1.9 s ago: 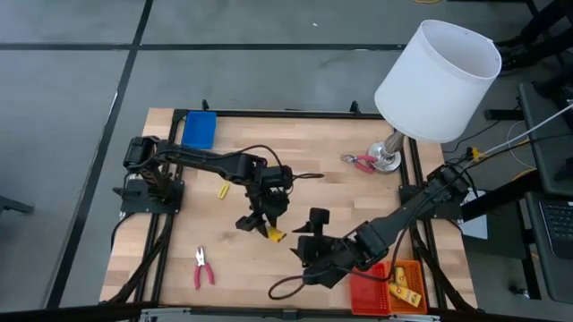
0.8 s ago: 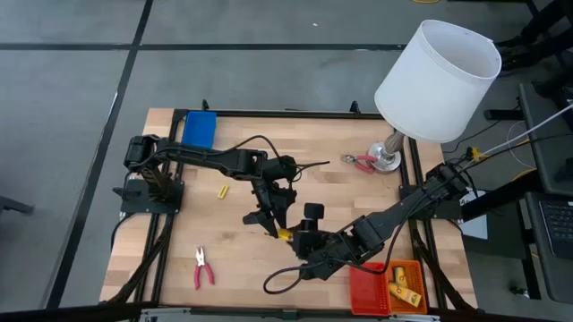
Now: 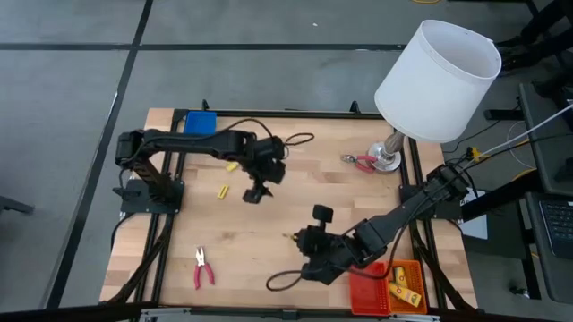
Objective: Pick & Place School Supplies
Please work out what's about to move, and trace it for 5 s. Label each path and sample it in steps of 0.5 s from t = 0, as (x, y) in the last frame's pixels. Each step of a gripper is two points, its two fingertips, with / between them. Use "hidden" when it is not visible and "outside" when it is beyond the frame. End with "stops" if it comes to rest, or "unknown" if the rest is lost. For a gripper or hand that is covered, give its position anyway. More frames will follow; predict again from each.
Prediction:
yellow utility knife: (297, 238) hidden hidden (393, 284) (391, 282) hidden (390, 280) stops
robot's left gripper: (276, 182)/(272, 193) (253, 168)/(250, 178) (234, 180)/(232, 189) (234, 183)/(233, 192) (231, 181)/(231, 190) (218, 189)/(225, 193) (219, 191)/(224, 193) (220, 193)/(225, 195) (241, 175)/(243, 176) (217, 143)/(219, 143) (191, 125)/(193, 126)
robot's right gripper: (294, 238)/(295, 236) (348, 274)/(349, 272) (399, 290)/(400, 288) (406, 287)/(409, 282) (359, 260)/(367, 252) (335, 227)/(344, 221) (337, 214)/(345, 207) (337, 214)/(346, 206) (336, 213)/(345, 205) stops

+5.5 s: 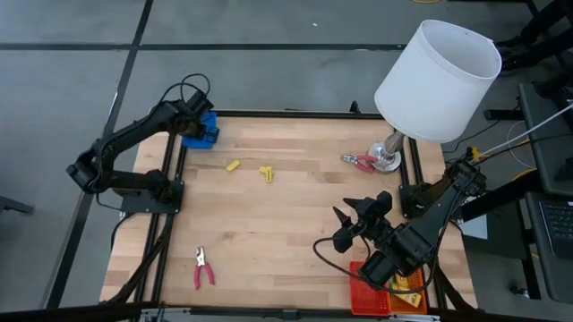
small yellow eraser: (233, 165) (233, 165) (233, 165) (233, 165) hidden (233, 165) (233, 165) hidden hidden (204, 124) hidden
robot's left gripper: (196, 133)/(199, 134) (205, 125)/(207, 125) (202, 125)/(208, 125) (232, 141)/(237, 143) (235, 164)/(241, 171) (232, 161)/(240, 168) (231, 166)/(237, 172) (240, 162)/(241, 163) (201, 129)/(203, 129) (195, 119)/(200, 117) (232, 130)/(239, 132)

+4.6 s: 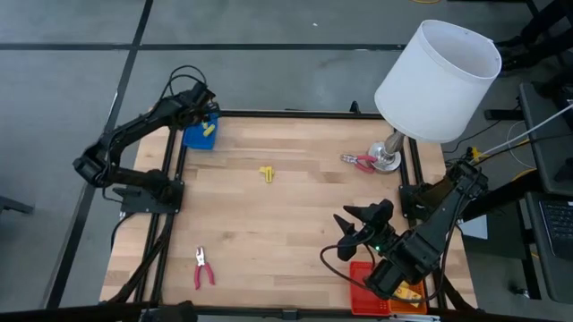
small yellow eraser: (269, 175) (269, 175) (269, 175) (269, 175) (269, 175) (269, 175) (272, 173) hidden hidden hidden (204, 129)
robot's left gripper: (195, 118)/(202, 116) (241, 137)/(247, 141) (260, 171)/(266, 177) (265, 168)/(269, 175) (267, 170)/(271, 176) (271, 170)/(273, 173) (275, 170)/(275, 170) (258, 134)/(258, 134) (199, 111)/(199, 111) (200, 120)/(200, 120) (202, 125)/(202, 125)

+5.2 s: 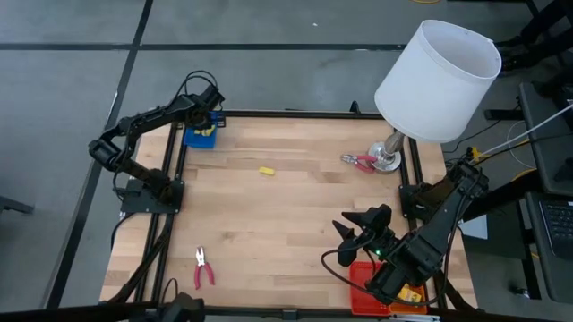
robot's left gripper: (202, 124)/(202, 124) (203, 124)/(211, 124) (257, 169)/(258, 175) (263, 170)/(261, 178) (268, 169)/(266, 176) (267, 164)/(265, 172) (268, 168)/(266, 175) (270, 167)/(268, 174) (270, 167)/(268, 175) (268, 170)/(266, 177) (268, 170)/(267, 173)

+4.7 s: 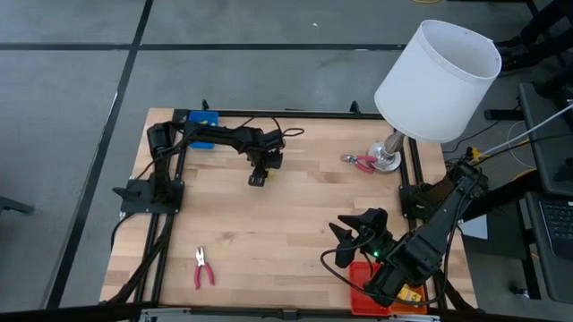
small yellow eraser: (266, 170) hidden hidden hidden hidden hidden (210, 132) hidden (210, 132) stops
pink-handled pliers: (202, 268) (202, 268) (202, 268) (202, 268) (202, 268) (202, 268) (202, 268) (202, 268) (202, 268) (202, 268) (221, 249)
robot's left gripper: (268, 170)/(267, 177) (268, 169)/(267, 171) (256, 142)/(257, 144) (222, 117)/(224, 118) (206, 118)/(208, 118) (205, 122)/(210, 124) (238, 127)/(243, 130) (235, 191)/(235, 198) (218, 242)/(214, 250) (214, 261)/(208, 269) (213, 269)/(206, 276)
robot's right gripper: (330, 223)/(338, 217) (330, 223)/(338, 217) (330, 223)/(338, 217) (330, 224)/(338, 217) (331, 223)/(339, 216) (331, 223)/(339, 216) (331, 223)/(339, 216) (331, 223)/(339, 216) (332, 226)/(340, 219) (332, 232)/(340, 225) (330, 235)/(338, 228)

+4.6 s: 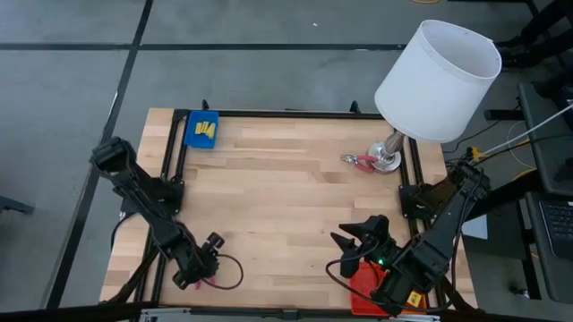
pink-handled pliers: (202, 268) (226, 244) (249, 219) (272, 197) (296, 185) (309, 182) (312, 188) (312, 190) (315, 191) (328, 216) (346, 267)
robot's left gripper: (215, 264)/(209, 272) (213, 269)/(207, 275) (232, 252)/(232, 253) (283, 184)/(283, 185) (305, 166)/(305, 167) (318, 177)/(317, 178) (317, 185)/(317, 185) (317, 185)/(317, 185) (318, 178)/(317, 181) (300, 127)/(301, 135) (271, 118)/(272, 123)
robot's right gripper: (332, 233)/(339, 226) (330, 235)/(337, 228) (329, 233)/(337, 226) (326, 226)/(333, 218) (324, 211)/(331, 202) (312, 201)/(320, 191) (310, 196)/(317, 186) (306, 195)/(312, 187) (307, 193)/(308, 191) (311, 206)/(311, 205) (336, 264)/(336, 264)

